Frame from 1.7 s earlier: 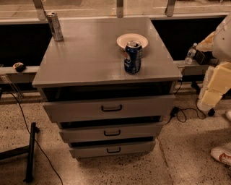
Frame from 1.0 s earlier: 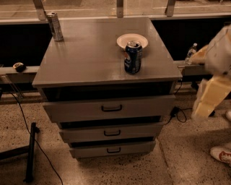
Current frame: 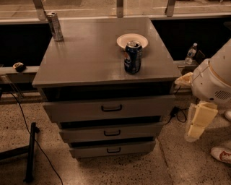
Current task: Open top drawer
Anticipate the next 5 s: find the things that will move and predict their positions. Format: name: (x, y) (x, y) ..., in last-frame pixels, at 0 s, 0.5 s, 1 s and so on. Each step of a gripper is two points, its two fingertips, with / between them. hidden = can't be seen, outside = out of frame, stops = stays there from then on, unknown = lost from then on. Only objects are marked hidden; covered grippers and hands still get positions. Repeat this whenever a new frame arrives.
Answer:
grey top drawer with black handle: (109, 101) (109, 101) (109, 101) (109, 101) (109, 101) (109, 101) (109, 102) (109, 104) (110, 108) (110, 112) (110, 114)
robot gripper with yellow fingers: (175, 82)/(189, 140) (163, 86)/(172, 138) (155, 88)/(163, 136) (149, 89)/(156, 134) (143, 90)/(150, 132) (137, 89)/(146, 127) (136, 93)/(144, 125) (137, 99)/(145, 125) (141, 106)/(149, 130) (144, 112)/(152, 134) (146, 111)/(155, 134)

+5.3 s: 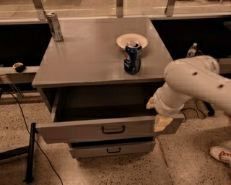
grey top drawer with black handle: (110, 114) (110, 114) (110, 114) (110, 114) (110, 114) (110, 114) (110, 114) (110, 115) (110, 118) (111, 121) (111, 125)
robot gripper with yellow fingers: (147, 108)/(156, 131) (145, 91)/(154, 114) (139, 93)/(140, 96) (135, 97)/(136, 100) (136, 102)/(137, 105) (137, 107)/(138, 110) (137, 113)/(138, 116) (136, 116)/(137, 119) (138, 120)/(140, 123) (142, 125)/(143, 128) (146, 130)/(147, 134)

